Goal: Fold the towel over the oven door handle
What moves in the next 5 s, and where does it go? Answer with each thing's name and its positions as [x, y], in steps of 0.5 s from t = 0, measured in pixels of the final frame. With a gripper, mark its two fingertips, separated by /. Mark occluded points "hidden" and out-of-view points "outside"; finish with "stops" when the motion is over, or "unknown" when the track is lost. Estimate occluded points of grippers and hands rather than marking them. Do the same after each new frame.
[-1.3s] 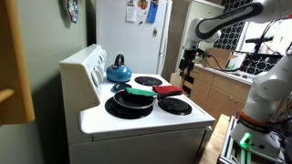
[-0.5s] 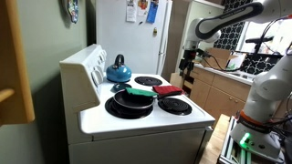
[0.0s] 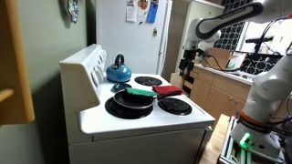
gripper: [187, 76]/[181, 76] [188, 77]/[182, 77] [189, 78]/[181, 79] [188, 78]/[181, 78] [188, 78]/[181, 78] [185, 76]/[177, 76] [181, 75]/[173, 75] [178, 75]/[169, 74] [172, 81]/[162, 82] [166, 84]/[156, 86] [162, 86]/[153, 87]

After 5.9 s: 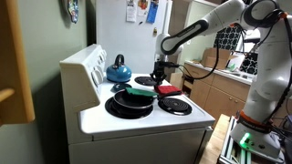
red towel: [168, 90] [171, 90] [173, 90] [173, 89] [173, 89] [173, 89] [173, 89] [174, 89] [176, 88] [176, 86] [179, 83]
gripper: [157, 87]/[157, 87] [162, 87]/[162, 87] [166, 86]/[166, 86] [164, 82]/[164, 81] [168, 83]/[167, 82] [167, 82]/[167, 82] [167, 82]/[167, 82] [171, 83]/[171, 83] [176, 83]/[176, 82] [176, 82]/[176, 81] [178, 76]/[178, 76]

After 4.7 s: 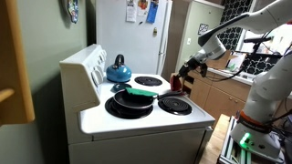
red towel: [177, 85] [182, 82] [187, 82] [190, 88] [192, 93] [193, 96] [193, 96] [194, 98] [193, 100] [193, 103] [192, 106]
gripper: [176, 79]/[176, 79] [181, 74]/[181, 74] [188, 73]/[188, 73] [192, 80]/[193, 79] [195, 86]/[195, 86] [194, 91]/[194, 91] [194, 91]/[194, 91] [197, 93]/[197, 93] [197, 95]/[197, 95] [196, 100]/[196, 100] [194, 103]/[194, 103]

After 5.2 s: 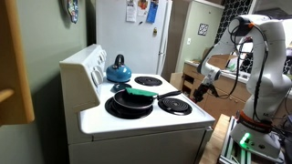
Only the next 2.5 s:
gripper: [194, 104]/[193, 102] [196, 104]/[192, 99] [198, 107]/[193, 102] [201, 109]/[194, 104] [201, 102]/[195, 97] [201, 94]/[197, 89]

